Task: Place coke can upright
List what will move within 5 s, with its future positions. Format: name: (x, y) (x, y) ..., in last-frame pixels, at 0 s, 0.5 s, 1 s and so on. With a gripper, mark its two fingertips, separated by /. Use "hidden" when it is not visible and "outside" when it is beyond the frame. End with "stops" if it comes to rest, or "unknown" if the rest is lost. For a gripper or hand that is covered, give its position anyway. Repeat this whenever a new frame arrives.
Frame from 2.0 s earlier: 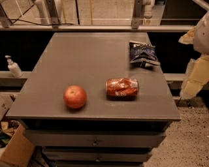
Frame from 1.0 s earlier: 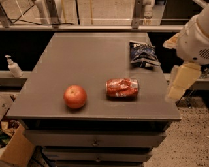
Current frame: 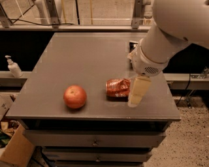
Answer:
red coke can: (122, 88) (122, 88) (122, 88) (122, 88) (122, 88) (123, 88) (126, 81) (133, 70) (137, 66) (132, 69) (130, 68)
robot gripper: (132, 105)/(129, 56) (125, 106)/(123, 61) (119, 110)/(117, 67) (116, 111)/(114, 72) (113, 107)/(113, 75) (114, 100)/(114, 81) (116, 92)/(116, 75) (121, 80)/(122, 63) (124, 73)/(125, 58) (120, 73)/(121, 59) (118, 71)/(119, 58)

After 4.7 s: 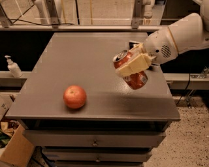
red coke can: (130, 69) (129, 68) (128, 67) (126, 66) (125, 67) (123, 68) (123, 69) (126, 72) (129, 75) (130, 77) (131, 77)
robot gripper: (119, 73)/(120, 59) (118, 70)/(119, 57) (116, 68)/(118, 56) (117, 66)/(119, 55) (117, 67)/(119, 55) (114, 69)/(117, 57) (116, 72)/(118, 59) (119, 75)/(121, 61) (122, 78)/(124, 64) (124, 79)/(126, 65) (124, 80)/(126, 66)

